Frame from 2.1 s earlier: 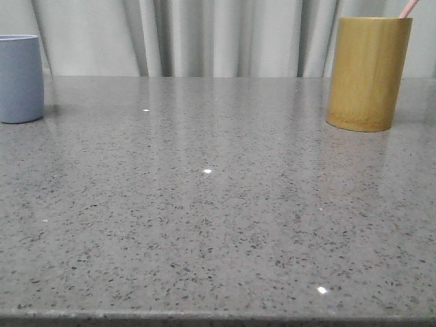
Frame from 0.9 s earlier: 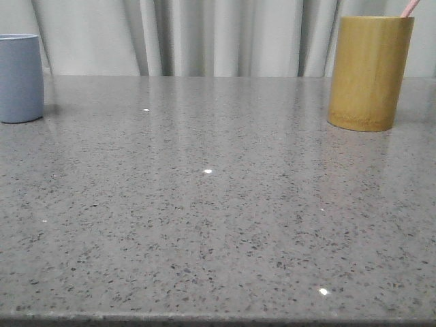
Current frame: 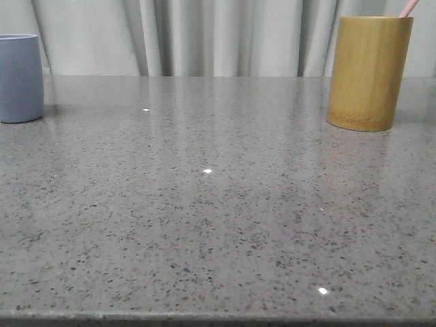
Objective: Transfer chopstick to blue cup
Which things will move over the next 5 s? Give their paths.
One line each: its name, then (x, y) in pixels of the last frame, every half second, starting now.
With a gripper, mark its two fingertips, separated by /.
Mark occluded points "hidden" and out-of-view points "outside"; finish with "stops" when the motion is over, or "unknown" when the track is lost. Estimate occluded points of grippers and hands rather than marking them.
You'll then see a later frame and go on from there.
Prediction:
blue cup: (15, 78) (15, 78) (15, 78) (15, 78) (15, 78) (17, 72) (23, 57) (110, 31) (164, 50) (173, 72) (179, 82)
black gripper: outside outside outside outside outside (0, 56)/(10, 52) outside outside (134, 40)/(144, 37) (139, 45)/(149, 43) (146, 54)/(157, 52)

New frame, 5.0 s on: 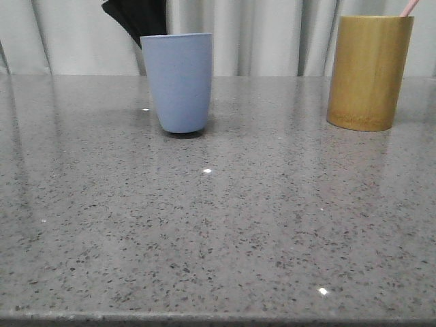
black gripper: (146, 54)/(157, 52) (149, 59)/(161, 57) (138, 61)/(184, 59) outside outside outside outside outside outside outside outside

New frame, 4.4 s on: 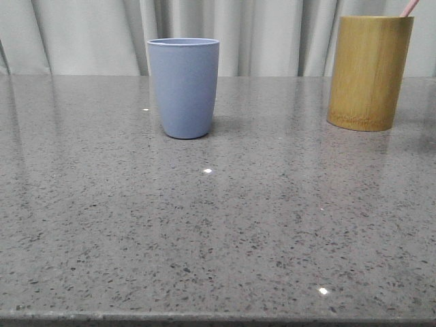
pink chopstick: (386, 45) hidden hidden hidden hidden (211, 7) (207, 27) (211, 44) (208, 52) stops

